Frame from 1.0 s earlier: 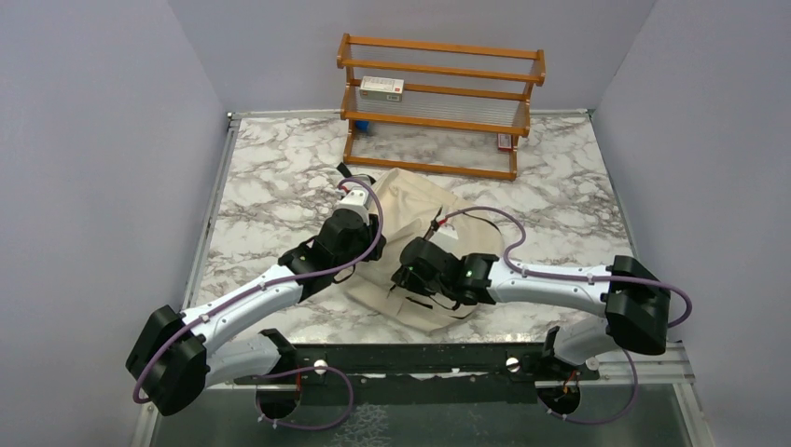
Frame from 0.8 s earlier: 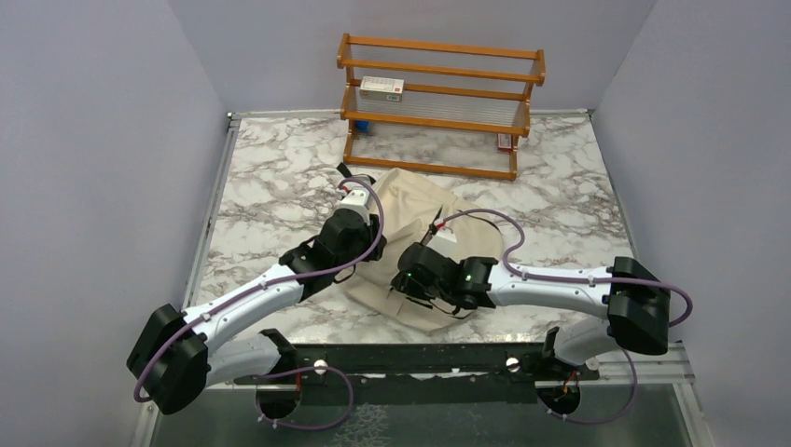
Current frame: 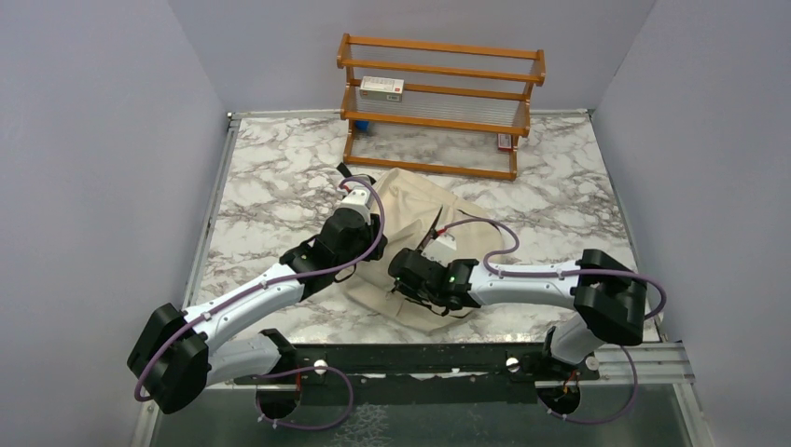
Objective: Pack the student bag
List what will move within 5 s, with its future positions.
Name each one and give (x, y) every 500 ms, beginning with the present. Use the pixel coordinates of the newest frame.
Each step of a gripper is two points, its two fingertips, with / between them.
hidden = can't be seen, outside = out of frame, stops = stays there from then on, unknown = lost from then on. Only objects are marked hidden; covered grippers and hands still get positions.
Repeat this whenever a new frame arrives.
robot's left gripper: (375, 237)/(386, 239) (375, 237)/(386, 239) (371, 233)/(383, 234) (366, 230)/(378, 231) (365, 229)/(377, 230) (365, 229)/(377, 230) (364, 229)/(376, 230) (358, 231)/(379, 233) (380, 236)/(399, 246) (409, 247)/(427, 263) (407, 247)/(430, 262)
robot's right gripper: (398, 280)/(401, 282) (401, 271)/(412, 275) (406, 272)/(410, 265) (389, 298)/(385, 288) (393, 294)/(387, 285) (394, 287)/(393, 285) (396, 275)/(396, 275) (403, 257)/(403, 257) (420, 228)/(420, 228) (425, 220)/(425, 220) (423, 221)/(423, 221)

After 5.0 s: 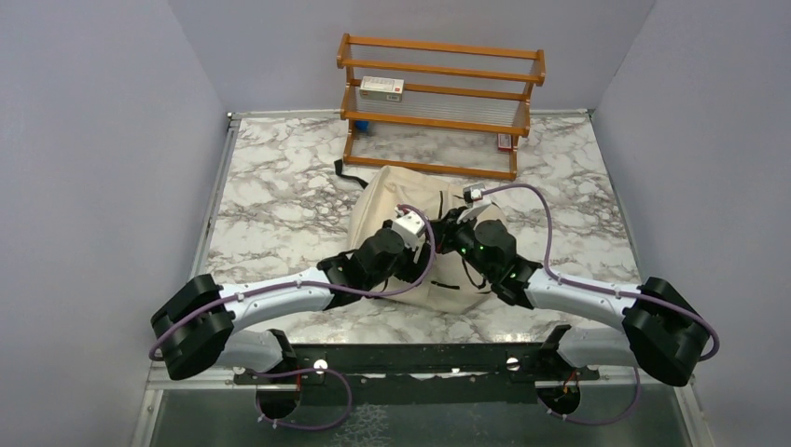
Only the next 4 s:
robot's left gripper: (407, 247)/(430, 261) (410, 243)/(429, 254) (413, 257)/(414, 258) (406, 264)/(406, 264) (398, 268)/(398, 268) (394, 267)/(394, 267) (394, 245)/(409, 252) (337, 192)/(358, 191) (294, 203)/(330, 197)
robot's right gripper: (423, 221)/(423, 221) (421, 225)/(421, 225) (424, 226)/(424, 226) (432, 207)/(432, 207) (445, 186)/(445, 186) (445, 185)/(445, 185) (454, 170)/(468, 166) (485, 194)/(518, 192) (505, 205)/(540, 205)

